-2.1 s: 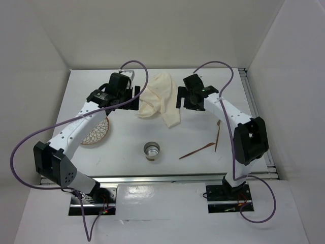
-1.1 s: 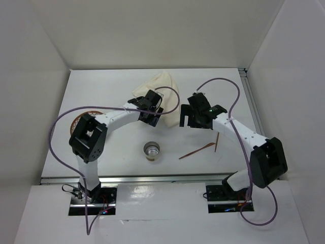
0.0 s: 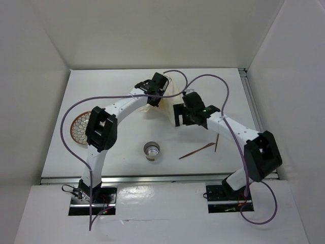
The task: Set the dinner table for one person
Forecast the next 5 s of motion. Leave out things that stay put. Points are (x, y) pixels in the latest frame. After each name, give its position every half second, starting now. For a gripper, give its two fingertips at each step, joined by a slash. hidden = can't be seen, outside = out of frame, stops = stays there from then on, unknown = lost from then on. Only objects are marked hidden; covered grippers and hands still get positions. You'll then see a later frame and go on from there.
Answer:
cream cloth placemat: (162, 99) (156, 94) (155, 94) (156, 94) (160, 90) (160, 104) (158, 96) (170, 81) (170, 110) stops
robot's left gripper: (152, 103)/(152, 103) (145, 102)/(145, 102) (147, 103)/(147, 103) (146, 103)/(146, 103) (133, 81)/(133, 81) (132, 122)/(132, 122) (140, 71)/(140, 71) (132, 93)/(134, 92) (122, 99)/(131, 95) (127, 112)/(131, 111) (123, 124)/(126, 123)
robot's right gripper: (177, 122)/(192, 120) (167, 122)/(179, 117) (158, 125)/(172, 119) (175, 118)/(175, 118) (195, 77)/(195, 77) (200, 120)/(200, 120) (204, 66)/(204, 66) (204, 115)/(204, 115) (203, 108)/(208, 111) (204, 112)/(212, 116) (205, 108)/(214, 112)

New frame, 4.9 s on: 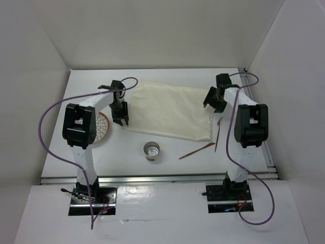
cream cloth placemat: (170, 110) (169, 109) (167, 106) (167, 106) (165, 108) (160, 112) (157, 114) stops
patterned plate with brown rim: (90, 128) (90, 128) (90, 128) (90, 128) (90, 128) (90, 128) (90, 128) (90, 128) (91, 126) (101, 118) (127, 99)
robot's left gripper: (122, 125)/(128, 124) (126, 118)/(126, 118) (123, 116)/(123, 116) (126, 123)/(126, 123) (129, 123)/(129, 123) (121, 128)/(121, 128) (115, 123)/(116, 123) (85, 128)/(94, 119) (85, 150)/(91, 138) (88, 134)/(88, 134) (100, 108)/(100, 108)
robot's right gripper: (205, 107)/(215, 112) (208, 108)/(208, 108) (201, 100)/(201, 100) (203, 100)/(203, 100) (200, 122)/(200, 122) (194, 128)/(194, 128) (190, 131)/(190, 131) (184, 118)/(197, 120) (184, 124)/(198, 126) stops

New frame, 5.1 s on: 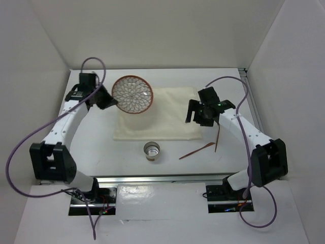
patterned plate with brown rim: (133, 95) (161, 110) stops
metal cup: (152, 151) (152, 151) (152, 151) (152, 151) (152, 150) (169, 99) (180, 86) (186, 93) stops
robot's left gripper: (116, 102)/(116, 102) (145, 112)/(145, 112) (139, 116)/(149, 110) (126, 94)/(138, 88) (115, 98)/(127, 92) (113, 90)/(125, 85) (126, 96)/(137, 93) (145, 106)/(158, 107) (176, 143)/(185, 149) (167, 129)/(177, 134) (151, 108)/(162, 109)
robot's right gripper: (187, 121)/(201, 124) (201, 116)/(215, 121) (199, 124)/(213, 128) (157, 147)/(172, 143) (157, 146)/(159, 146) (172, 88)/(172, 88) (192, 93)/(192, 93) (186, 89)/(199, 93) (239, 104)/(247, 111) (218, 128)/(226, 133) (217, 136)/(220, 138)

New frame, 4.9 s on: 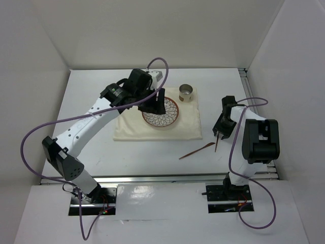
copper fork: (218, 134) (220, 122) (156, 114) (132, 110) stops
copper knife: (198, 150) (197, 150) (197, 150) (197, 150) (197, 150) (197, 150) (197, 151) (196, 150) (196, 149) (193, 146) (201, 140)
robot's left gripper: (154, 110)/(165, 112) (144, 103)/(155, 103) (112, 91)/(124, 87) (102, 96)/(114, 91) (100, 97)/(112, 93) (100, 96)/(112, 91) (103, 97)/(114, 93) (103, 97)/(115, 93) (105, 100)/(116, 95) stops
robot's right gripper: (215, 135)/(222, 138) (220, 123)/(220, 123) (145, 100)/(145, 100) (132, 112)/(132, 112) (130, 110)/(136, 111) (163, 109)/(169, 111) (190, 156)/(199, 161) (190, 153)/(195, 156) (191, 146)/(198, 151) (192, 147)/(192, 147) (205, 134)/(205, 134)

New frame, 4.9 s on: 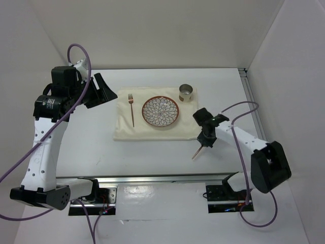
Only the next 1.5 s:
copper knife: (204, 144) (192, 128) (186, 117) (187, 117)
robot's right gripper: (204, 144)/(204, 144) (191, 124)/(191, 124) (187, 118)/(187, 118) (183, 117)/(191, 118)

